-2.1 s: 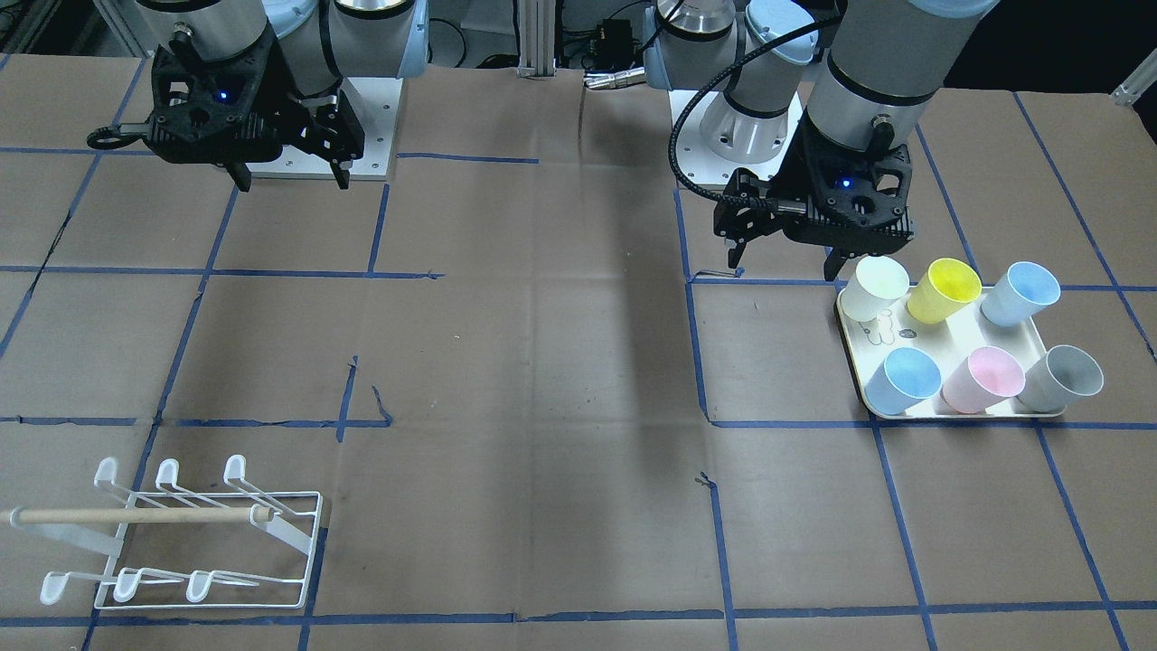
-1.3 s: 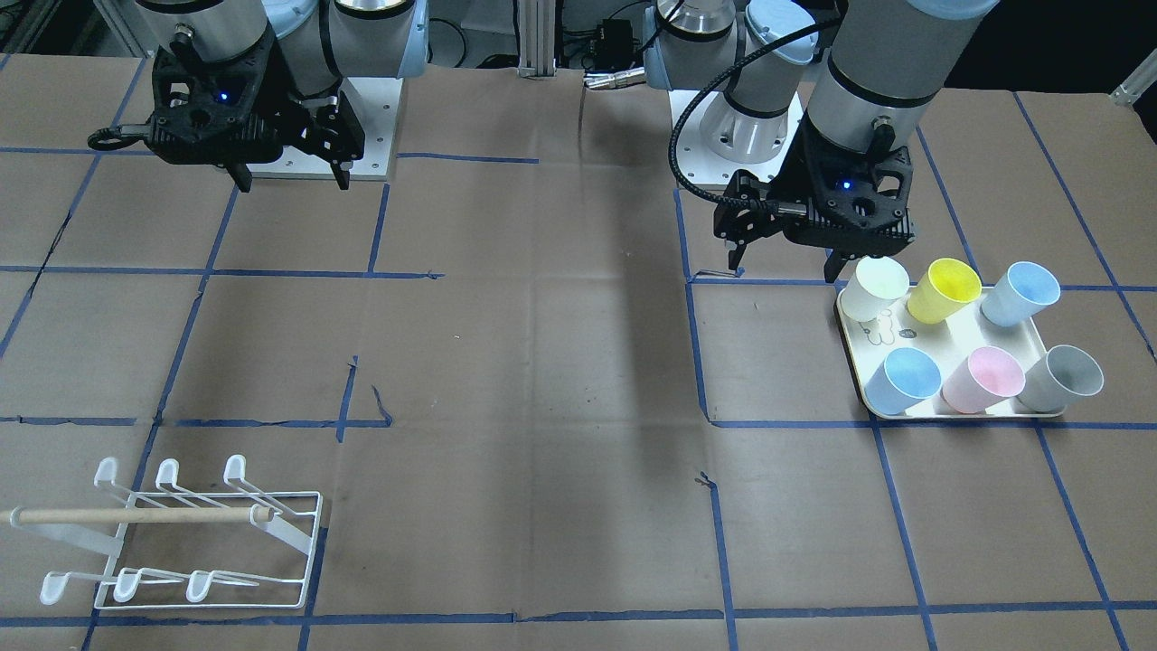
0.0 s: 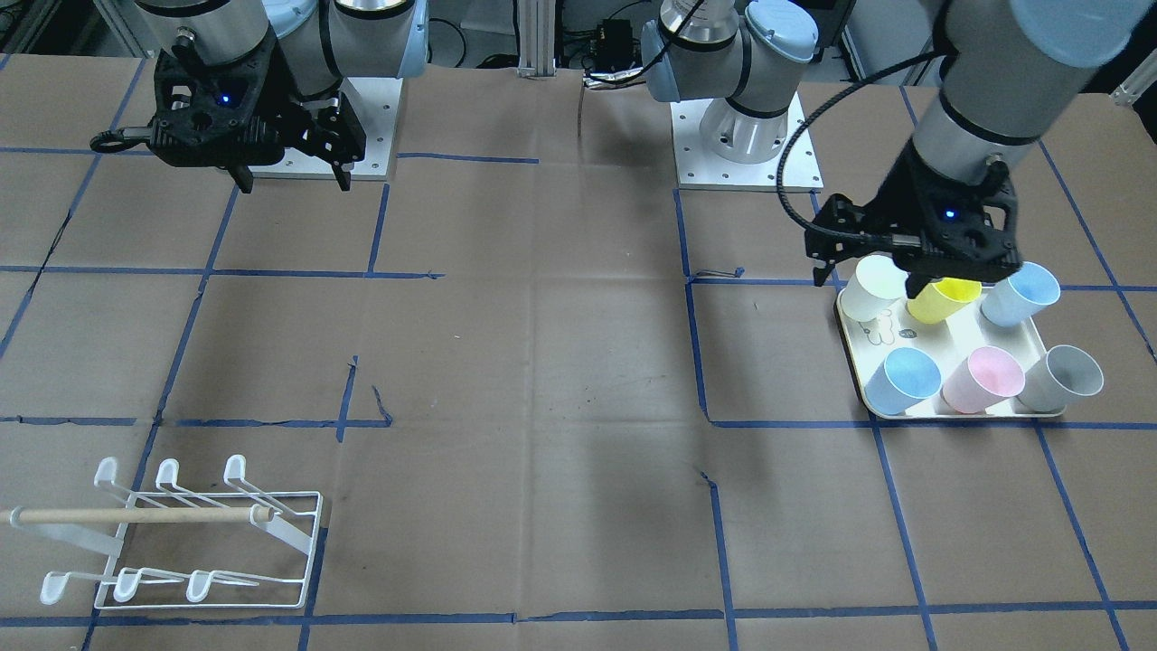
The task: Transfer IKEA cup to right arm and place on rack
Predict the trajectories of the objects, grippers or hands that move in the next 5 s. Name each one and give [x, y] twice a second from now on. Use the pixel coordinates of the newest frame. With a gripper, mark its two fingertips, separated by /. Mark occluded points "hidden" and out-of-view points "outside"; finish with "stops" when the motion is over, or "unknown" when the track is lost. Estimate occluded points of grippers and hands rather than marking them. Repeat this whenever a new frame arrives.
light blue cup: [902, 380] [902, 380] [902, 380] [902, 380] [902, 380] [902, 380] [902, 380] [916, 373] [932, 365] [931, 370] [900, 402]
robot's left gripper: [904, 291]/[820, 280] [964, 295]/[887, 284] [956, 320]/[885, 312] [931, 341]/[865, 335] [928, 361]/[864, 355] [920, 367]/[859, 362] [906, 370]/[859, 366] [887, 372]/[884, 372] [911, 356]/[909, 356] [938, 333]/[935, 333] [899, 364]/[897, 363]
robot's right gripper: [343, 185]/[255, 188] [343, 185]/[254, 188] [344, 186]/[256, 188] [346, 186]/[258, 189] [346, 186]/[258, 189] [347, 186]/[259, 189] [347, 186]/[259, 189] [347, 188]/[260, 191] [376, 245]/[294, 247] [429, 264]/[369, 272] [459, 238]/[429, 261]

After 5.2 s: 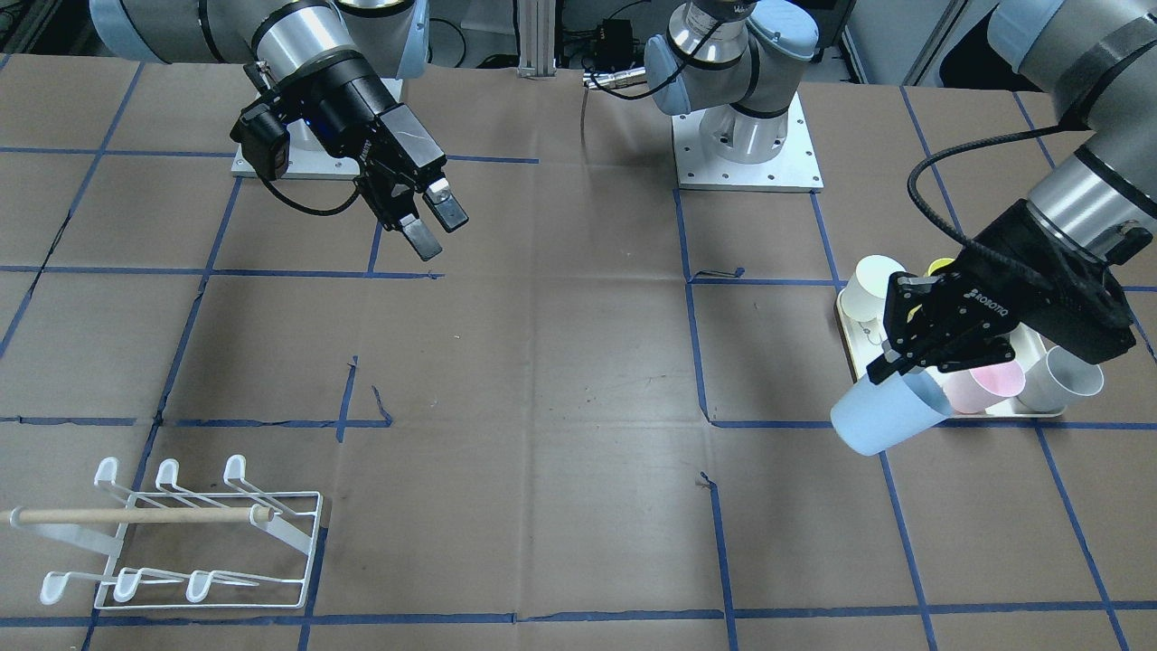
light blue cup: [890, 412] [791, 396] [693, 380] [610, 365] [562, 355] [555, 354] [550, 353] [550, 352] [550, 351] [534, 360] [501, 380]
robot's left gripper: [876, 378]/[874, 376] [782, 398]/[781, 395] [685, 351]/[684, 349] [596, 326]/[595, 323] [563, 318]/[562, 316] [556, 319]/[555, 317] [550, 317]/[548, 314] [548, 316]/[547, 314] [549, 317]/[547, 314] [563, 342]/[544, 306] [608, 358]/[565, 281]
robot's right gripper: [457, 229]/[434, 255] [439, 225]/[436, 249] [402, 283]/[409, 297] [454, 318]/[462, 320] [493, 340]/[494, 335] [506, 354]/[504, 348] [530, 374]/[524, 365] [541, 375]/[533, 367] [545, 377]/[538, 370] [544, 379]/[538, 372] [519, 398]/[511, 396]

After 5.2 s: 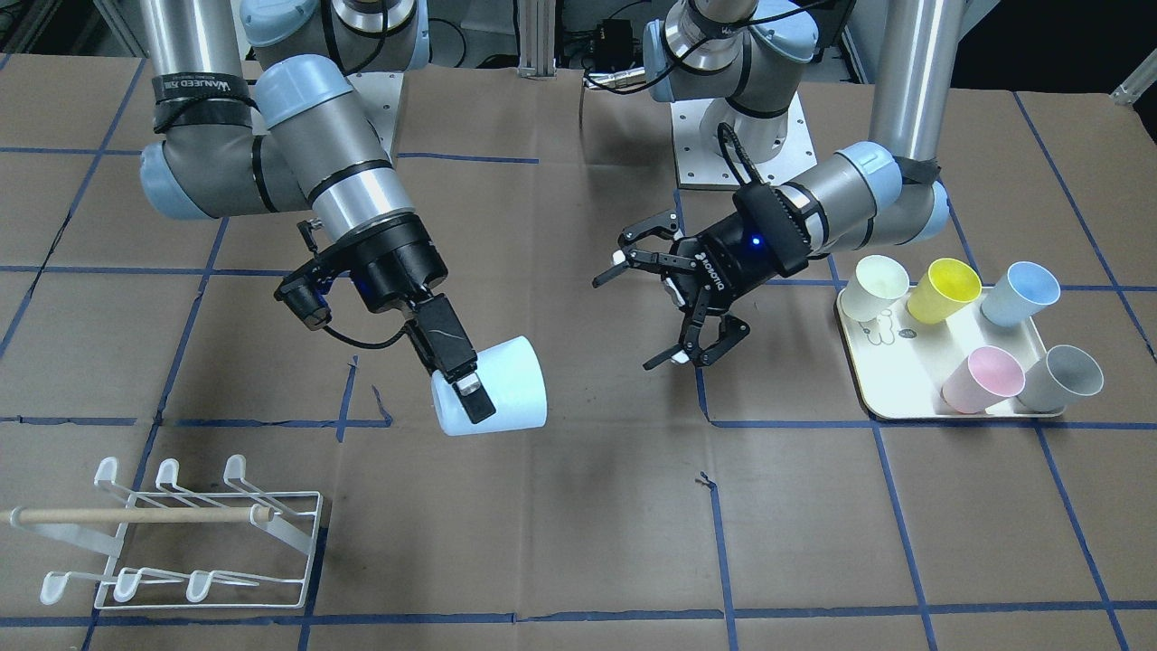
light blue cup: [490, 387] [375, 460] [273, 526] [209, 570] [160, 605] [190, 588] [216, 588] stops
robot's left gripper: [637, 362]/[591, 286] [719, 403]/[661, 331] [784, 480]/[715, 432] [773, 489]/[695, 475] [765, 391]/[681, 388] [829, 299]/[742, 296] [830, 280]/[746, 274] [836, 275]/[753, 268] [904, 246]/[831, 240] [930, 240]/[866, 235] [904, 273]/[845, 270]
robot's right gripper: [490, 412]/[480, 412] [389, 464]/[354, 473] [280, 555]/[210, 567] [189, 621]/[110, 631] [188, 627]/[112, 635] [215, 607]/[140, 614] [225, 598]/[130, 606] [219, 595]/[119, 605] [233, 547]/[120, 565] [323, 443]/[255, 459] [448, 339]/[422, 360]

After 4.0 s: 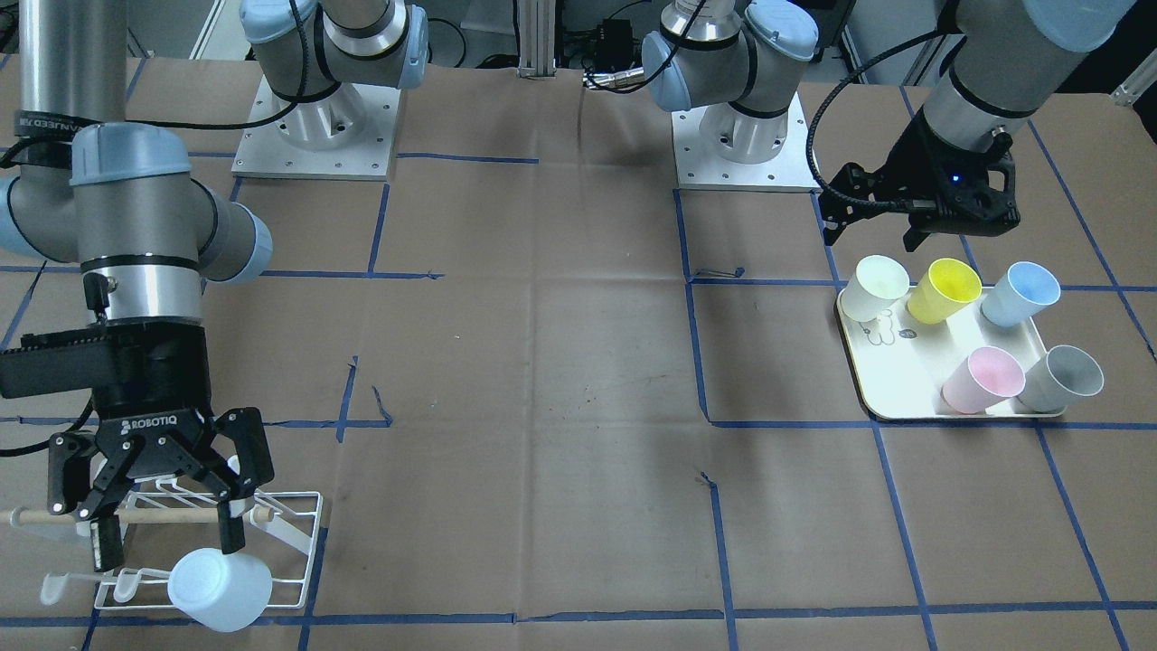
white cup: [875, 288] [874, 289] [872, 290] [874, 292] [880, 293] [887, 294] [914, 301] [972, 317] [988, 356] [909, 426] [766, 418]
robot's left gripper: [902, 247]/[828, 242] [930, 239]/[866, 234] [905, 272]/[845, 269] [895, 284]/[838, 283] [884, 281]/[834, 280] [865, 282]/[856, 282] [891, 273]/[889, 273] [944, 270]/[942, 270] [978, 336]/[976, 335] [890, 385]/[888, 383] [726, 367]/[724, 365]
robot's right gripper: [230, 550]/[116, 567] [319, 448]/[249, 464] [445, 341]/[418, 362] [467, 325]/[461, 341] [459, 331]/[456, 345] [459, 341]/[456, 351] [462, 355]/[458, 361] stops

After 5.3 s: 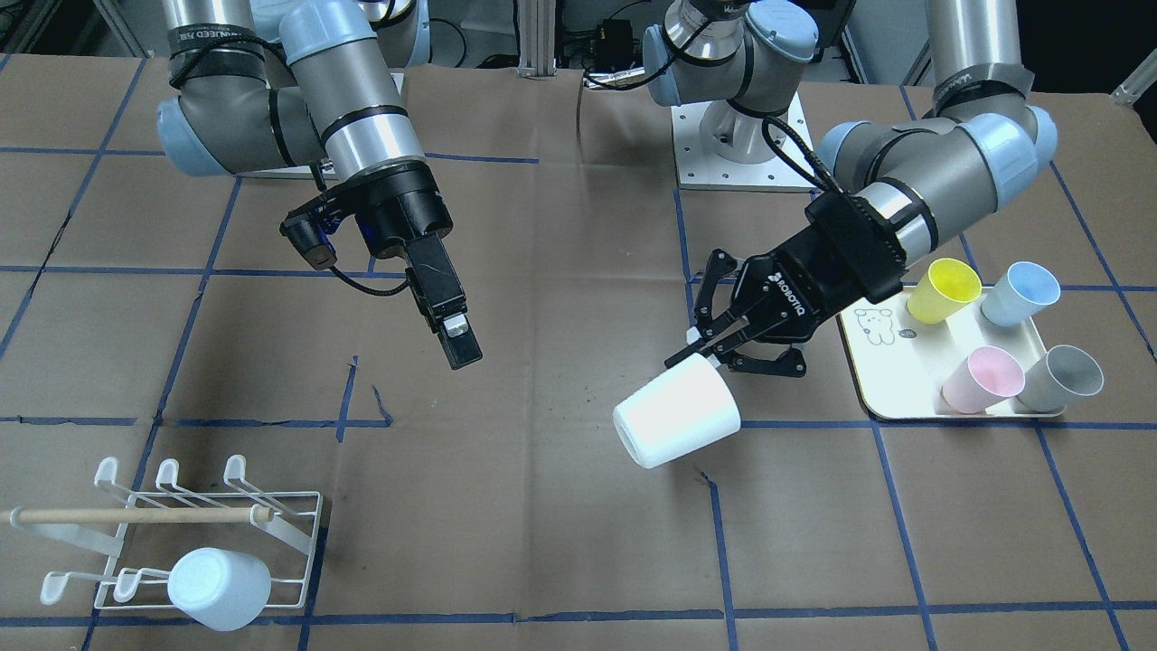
white cup: [678, 414] [599, 397] [562, 388] [561, 387] [560, 387] [560, 387] [560, 387] [560, 385] [560, 383] [560, 382] [481, 417]
robot's left gripper: [669, 369]/[668, 367] [575, 359]/[574, 357] [556, 348]/[554, 346] [555, 348]/[554, 346] [555, 349]/[554, 346] [555, 349]/[554, 347] [555, 348]/[554, 346] [555, 347]/[554, 345] [559, 351]/[552, 338] [598, 373]/[549, 296] [703, 382]/[641, 309]
robot's right gripper: [469, 362]/[464, 364] [479, 364]/[479, 362] [500, 367]/[500, 364] [525, 382]/[520, 377] [544, 397]/[536, 390] [553, 411]/[544, 401] [553, 413]/[543, 403] [556, 415]/[547, 407] [559, 417]/[551, 411] [559, 417]/[551, 411] [533, 437]/[525, 432]

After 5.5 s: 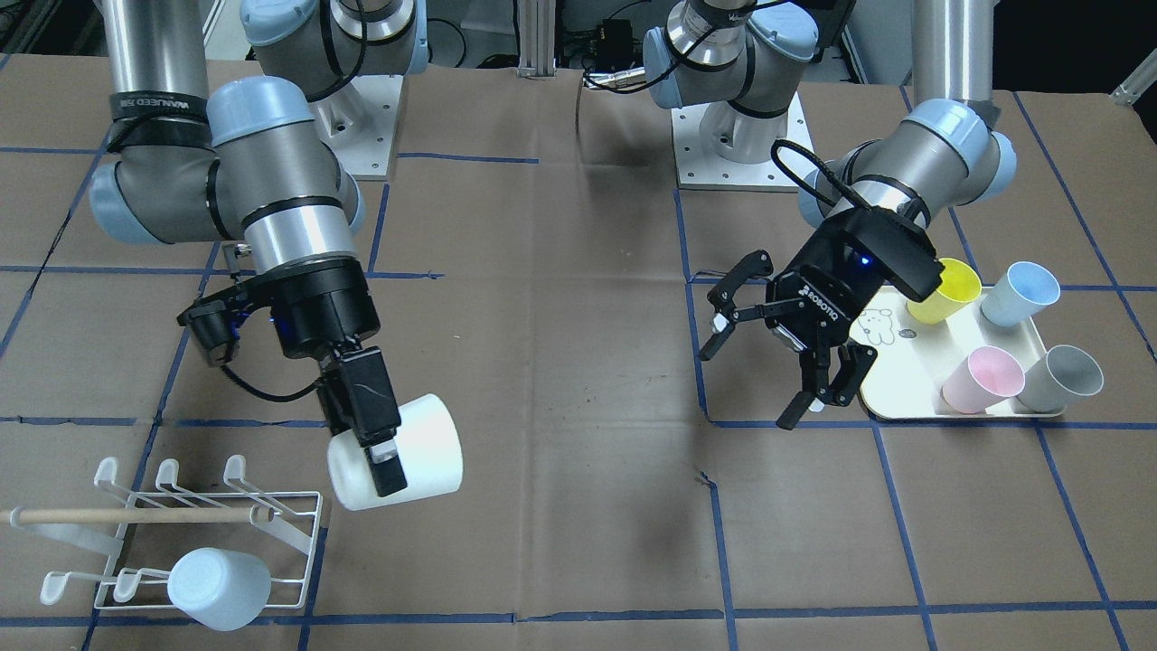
white cup: [396, 454] [263, 505] [130, 556] [4, 604] [14, 604] [23, 604] [28, 604] [26, 603] [42, 600] [69, 596] [89, 593]
robot's left gripper: [777, 425]/[705, 362] [827, 466]/[750, 434] [814, 390]/[734, 384] [829, 269]/[747, 271] [827, 251]/[746, 257] [824, 260]/[744, 266] [821, 265]/[738, 269] stops
robot's right gripper: [397, 487]/[381, 487] [210, 527]/[154, 539] [27, 593]/outside outside [18, 644]/outside [40, 634]/outside [43, 632]/outside [38, 629]/outside [46, 621]/outside [47, 619]/outside [23, 613]/outside

